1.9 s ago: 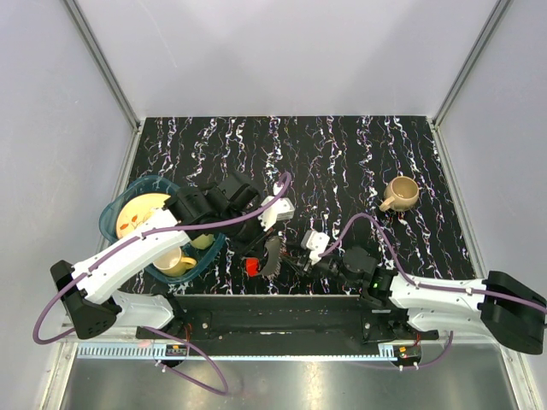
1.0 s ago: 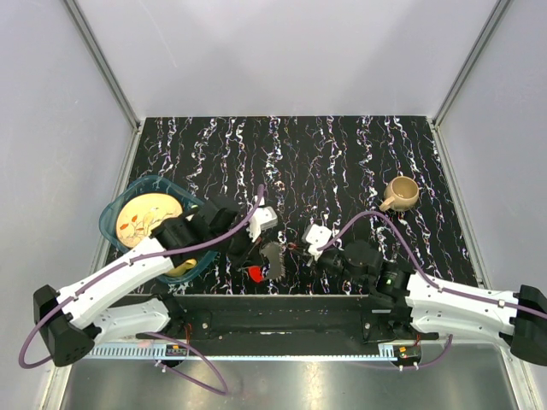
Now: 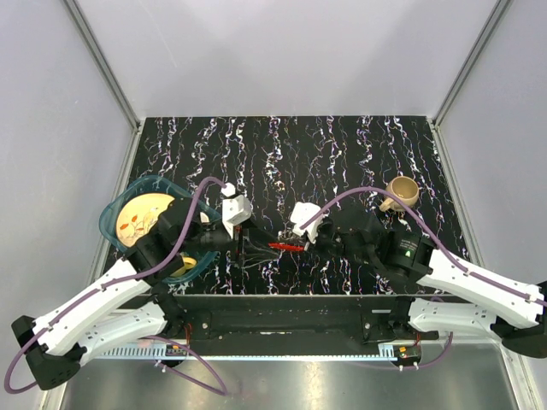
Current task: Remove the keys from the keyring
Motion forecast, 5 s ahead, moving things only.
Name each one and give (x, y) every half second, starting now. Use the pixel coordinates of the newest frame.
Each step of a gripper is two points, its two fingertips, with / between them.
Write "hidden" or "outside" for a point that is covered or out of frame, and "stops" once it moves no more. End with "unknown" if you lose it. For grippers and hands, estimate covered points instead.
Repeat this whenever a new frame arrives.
keyring with keys and red tag: (291, 245) (297, 248) (299, 253) (296, 262) (295, 265) (293, 269) (288, 266) (284, 262) (282, 269) (283, 277) (289, 283)
left gripper: (279, 256)/(280, 243) (287, 263)/(288, 248) (288, 265)/(289, 251) (286, 264)/(288, 254) (281, 262)/(283, 253) (276, 260)/(277, 253) (278, 260)/(279, 252) (281, 261)/(282, 251) (283, 263)/(284, 254) (284, 264)/(285, 258) (285, 263)/(285, 258)
right gripper: (296, 243)/(296, 238) (295, 244)/(295, 240) (295, 246)/(295, 242) (294, 250)/(294, 245) (291, 251)/(291, 247) (288, 253)/(288, 248) (287, 254)/(287, 250) (286, 255)/(286, 251) (287, 258)/(287, 254) stops

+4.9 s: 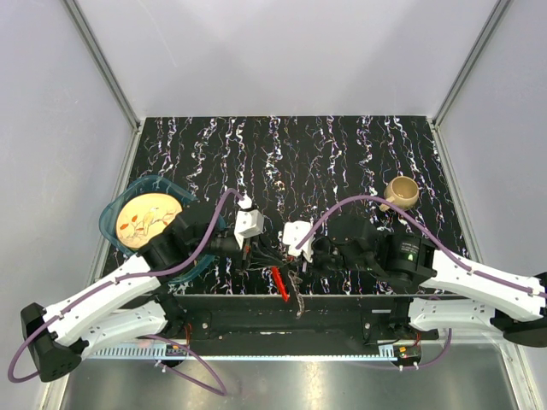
keyring with keys and red tag: (290, 284) (281, 274) (286, 268) (288, 264) (286, 262) (282, 260) (278, 259) (274, 259) (272, 261) (273, 260) (278, 258)
left gripper: (285, 263)/(285, 259) (284, 259)/(284, 255) (285, 257)/(285, 254) (286, 254)/(286, 251) (284, 252)/(284, 249) (282, 250)/(282, 247) (279, 247)/(279, 244) (277, 244)/(277, 242) (275, 243)/(275, 240) (276, 243)/(276, 240) (279, 247)/(279, 244)
right gripper: (289, 262)/(289, 258) (289, 259)/(289, 255) (289, 256)/(289, 252) (290, 253)/(290, 249) (290, 249)/(290, 246) (289, 249)/(289, 245) (286, 252)/(286, 248) stops

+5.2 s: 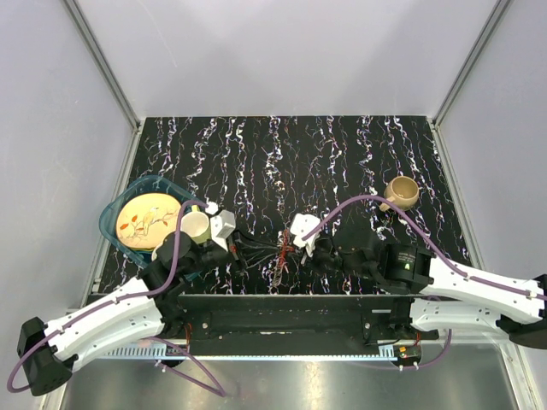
keyring with keys and red tag: (281, 257) (286, 263) (288, 265) (291, 265) (288, 262) (282, 259) (275, 252) (272, 240) stops
left gripper: (281, 250)/(281, 248) (283, 246)/(283, 243) (281, 247)/(281, 243) (279, 249)/(279, 245) (279, 249)/(279, 245) (279, 249)/(279, 246) (275, 244)/(275, 242) (269, 235)/(269, 233) stops
right gripper: (287, 253)/(287, 249) (285, 249)/(285, 245) (282, 249)/(282, 244) (277, 248)/(277, 244) (281, 243)/(284, 235) (287, 237)/(295, 224) (287, 236)/(292, 226) (275, 238)/(275, 232) (272, 231)/(272, 227) stops

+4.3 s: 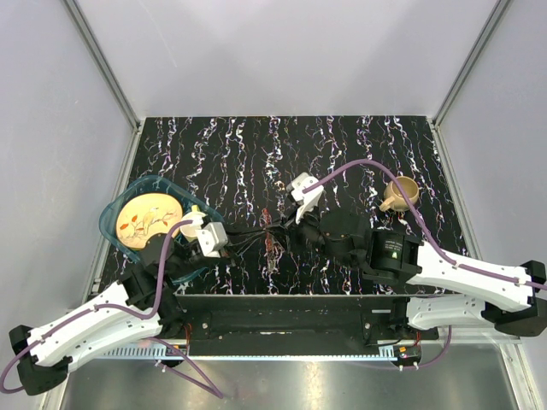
keyring with keys and red tag: (271, 239) (270, 241) (270, 242) (269, 243) (269, 244) (269, 245) (270, 243) (271, 242) (276, 243) (284, 237) (285, 234)
left gripper: (268, 231)/(268, 229) (268, 231)/(268, 229) (268, 231)/(268, 229) (268, 232)/(268, 229) (268, 234)/(268, 231) (269, 235)/(269, 232) (270, 235)/(270, 232) (271, 235)/(271, 232) (276, 234)/(276, 231) (283, 222)/(283, 218) (285, 217)/(285, 213)
right gripper: (269, 231)/(269, 226) (270, 231)/(270, 227) (271, 231)/(271, 227) (270, 232)/(270, 228) (272, 234)/(272, 231) (274, 236)/(274, 233) (275, 235)/(275, 232) (275, 235)/(275, 232) (279, 234)/(279, 230) (285, 220)/(285, 216) (282, 220)/(286, 211)

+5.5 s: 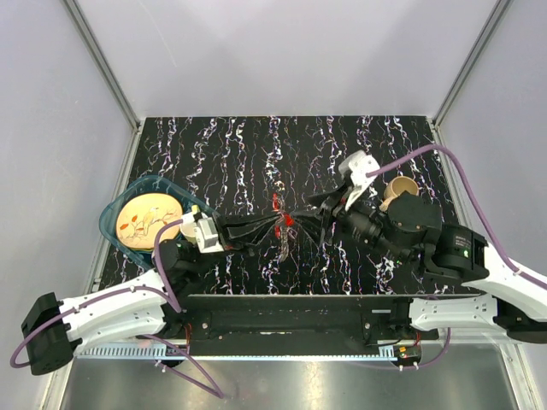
keyring with keys and red tag: (282, 227) (281, 232) (281, 234) (280, 232) (281, 229) (272, 233) (260, 236) (251, 246) (248, 257) (258, 259) (261, 260)
left gripper: (282, 217)/(281, 214) (279, 223)/(278, 220) (279, 224)/(278, 221) (278, 223)/(277, 220) (275, 223)/(275, 220) (267, 223)/(266, 220) (254, 225)/(253, 223) (244, 235)/(243, 233) (244, 247)/(244, 244) (252, 249)/(252, 246) (254, 250)/(254, 246)
right gripper: (292, 216)/(308, 199) (286, 250)/(298, 215) (278, 241)/(287, 224) (278, 233)/(282, 225) (269, 234)/(276, 225) (266, 262)/(272, 232) (266, 283)/(272, 239) (285, 236)/(286, 225) (257, 243)/(257, 238) (257, 247)/(259, 240) (257, 249)/(259, 244)

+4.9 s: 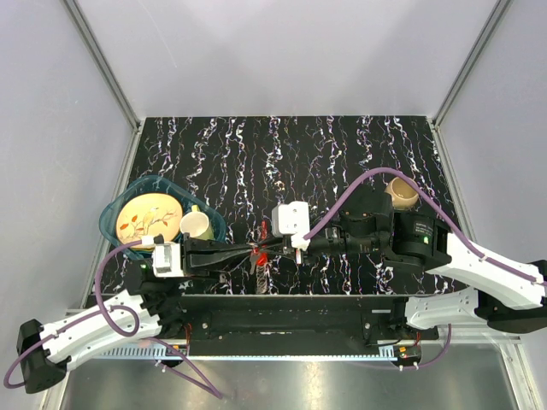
keyring with keys and red tag: (261, 259) (266, 268) (258, 267) (252, 268) (251, 266) (249, 264) (248, 264) (248, 265) (248, 266) (252, 265) (260, 266)
right gripper: (257, 249)/(259, 243) (259, 249)/(260, 245) (259, 251)/(260, 247) (260, 252)/(260, 248) (258, 251)/(258, 247) (256, 250)/(256, 245) (255, 250)/(255, 246) (255, 250)/(255, 246) (256, 250)/(256, 247) (265, 251)/(265, 248) (274, 251)/(274, 248)

